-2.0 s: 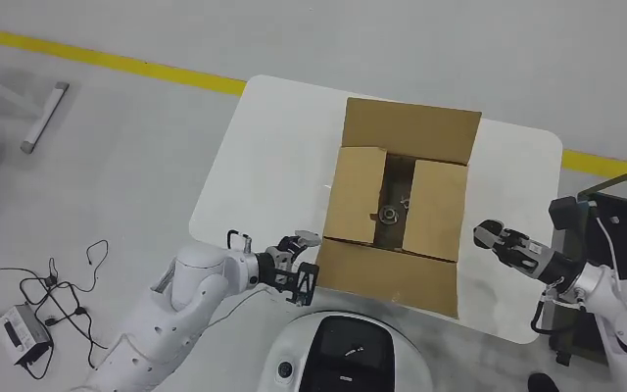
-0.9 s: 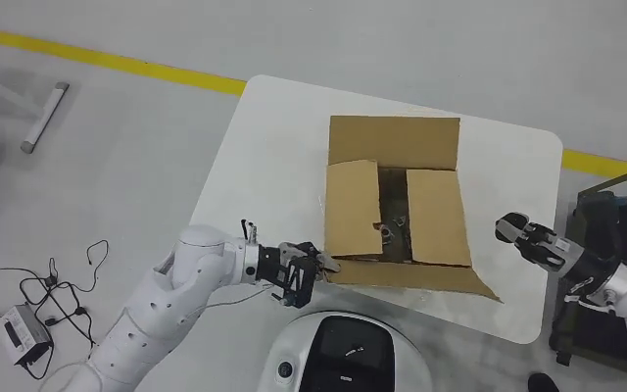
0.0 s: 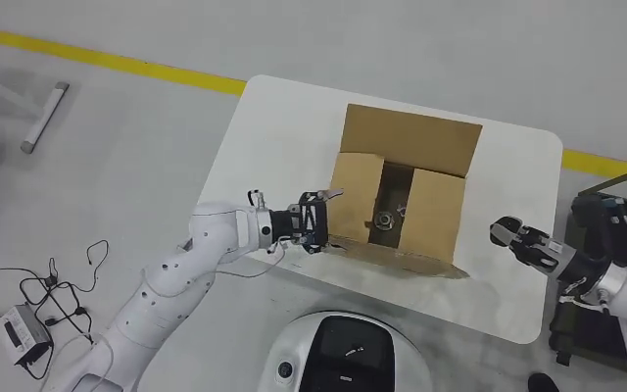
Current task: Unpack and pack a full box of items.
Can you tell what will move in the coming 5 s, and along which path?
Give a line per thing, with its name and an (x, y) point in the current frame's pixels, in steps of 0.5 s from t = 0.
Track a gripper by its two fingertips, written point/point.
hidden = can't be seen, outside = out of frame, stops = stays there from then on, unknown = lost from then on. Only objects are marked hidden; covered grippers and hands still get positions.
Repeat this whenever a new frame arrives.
left gripper: (344, 191)/(346, 249) (346, 161)/(357, 216) (341, 158)/(353, 214) (334, 169)/(343, 219) (323, 178)/(331, 220) (311, 164)/(326, 213) (304, 158)/(324, 210) (298, 152)/(322, 207) (287, 146)/(316, 201) stops
right gripper: (491, 227)/(493, 236) (488, 238)/(491, 246) (456, 244)/(460, 250) (437, 237)/(441, 243) (451, 219)/(457, 224) (475, 191)/(486, 193) (472, 177)/(486, 178) (469, 163)/(486, 164) (453, 150)/(475, 150) (458, 145)/(471, 150) (444, 166)/(461, 150)

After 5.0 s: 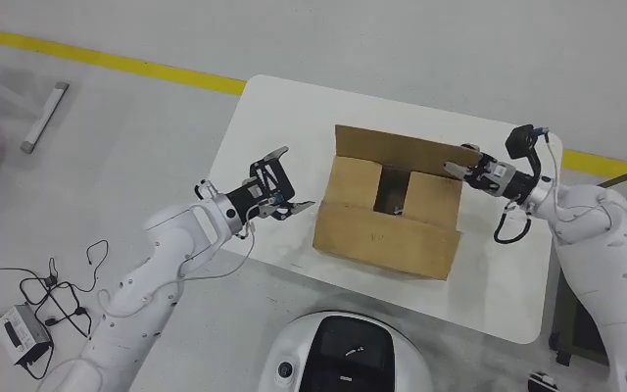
cardboard box: (392, 204) (379, 222) (377, 225) (375, 227) (374, 227) (377, 228) (391, 230) (398, 231) stops
left gripper: (288, 147)/(315, 202) (282, 148)/(311, 203) (278, 162)/(303, 215) (274, 176)/(295, 228) (269, 190)/(288, 239) (279, 214)/(291, 254) (307, 230)/(308, 256) (314, 229)/(315, 252) (301, 219)/(307, 251) (285, 206)/(296, 249) (283, 199)/(295, 243)
right gripper: (444, 166)/(461, 150) (430, 201)/(440, 183) (425, 206)/(433, 196) (419, 212)/(426, 209) (409, 219)/(414, 216) (410, 219)/(415, 217) (414, 223)/(419, 220) (422, 211)/(425, 215) (414, 213)/(417, 216) (404, 217)/(408, 219) (409, 207)/(413, 210)

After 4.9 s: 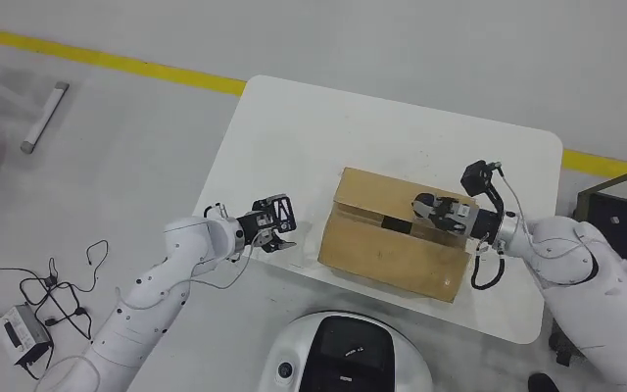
left gripper: (285, 201)/(296, 244) (276, 193)/(290, 239) (277, 195)/(291, 241) (280, 197)/(293, 242) (295, 197)/(303, 243) (312, 195)/(319, 237) (321, 192)/(328, 226) (317, 184)/(324, 213) (312, 176)/(319, 200) (322, 167)/(329, 188) (340, 161)/(347, 181)
right gripper: (411, 204)/(415, 208) (399, 219)/(402, 217) (394, 225)/(397, 221) stops

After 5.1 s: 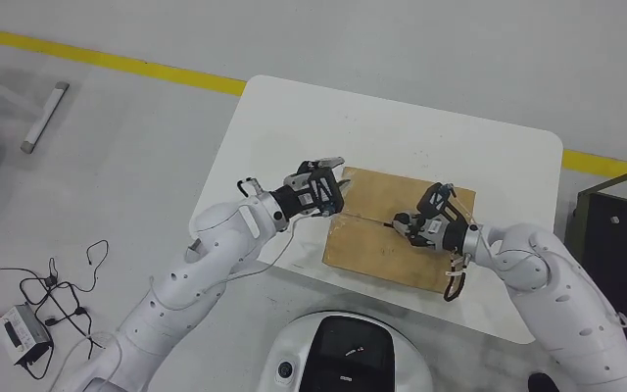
left gripper: (344, 160)/(351, 179) (365, 150)/(377, 199) (364, 145)/(377, 207) (340, 147)/(355, 206) (330, 155)/(346, 214) (325, 164)/(340, 223) (321, 169)/(337, 229) stops
right gripper: (393, 222)/(396, 219) (394, 227)/(397, 223) (394, 227)/(397, 223) (394, 227)/(397, 223) (417, 223)/(424, 216) (445, 219)/(457, 208) (458, 217)/(472, 204) (447, 217)/(460, 205) (439, 214)/(453, 211) (422, 212)/(438, 218) (418, 212)/(429, 218)

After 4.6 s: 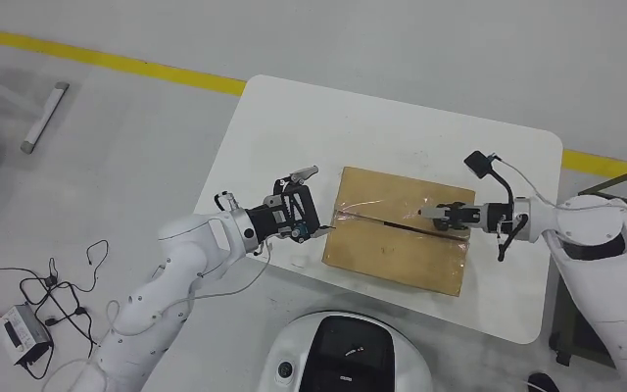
right gripper: (418, 212)/(434, 220) (418, 212)/(428, 218) (418, 212)/(422, 216) (423, 204)/(427, 208) (424, 209)/(431, 215) (418, 209)/(427, 216) (410, 206)/(420, 214) (416, 201)/(433, 211) (406, 202)/(425, 208) (409, 205)/(420, 208) (406, 199)/(414, 202)

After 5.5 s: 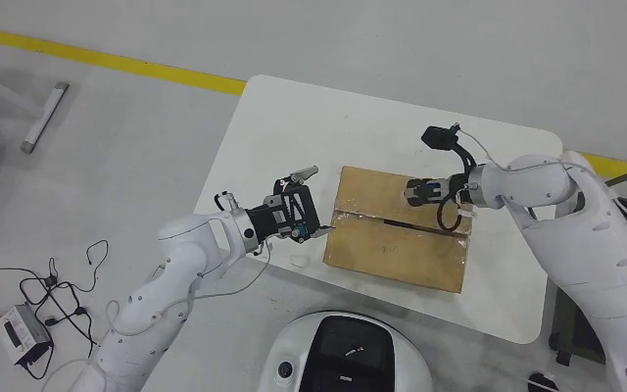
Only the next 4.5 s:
left gripper: (318, 169)/(335, 227) (318, 169)/(335, 227) (318, 169)/(335, 227) (318, 169)/(335, 227) (318, 169)/(335, 227) (318, 169)/(335, 227) (318, 169)/(335, 227) (318, 169)/(335, 227) (327, 173)/(341, 227) (348, 184)/(356, 227)
right gripper: (404, 193)/(408, 197) (390, 196)/(394, 198) (376, 198)/(380, 200) (366, 196)/(370, 198) (377, 200)/(381, 202) (406, 211)/(409, 213) (418, 221)/(422, 223) (425, 227)/(430, 229) stops

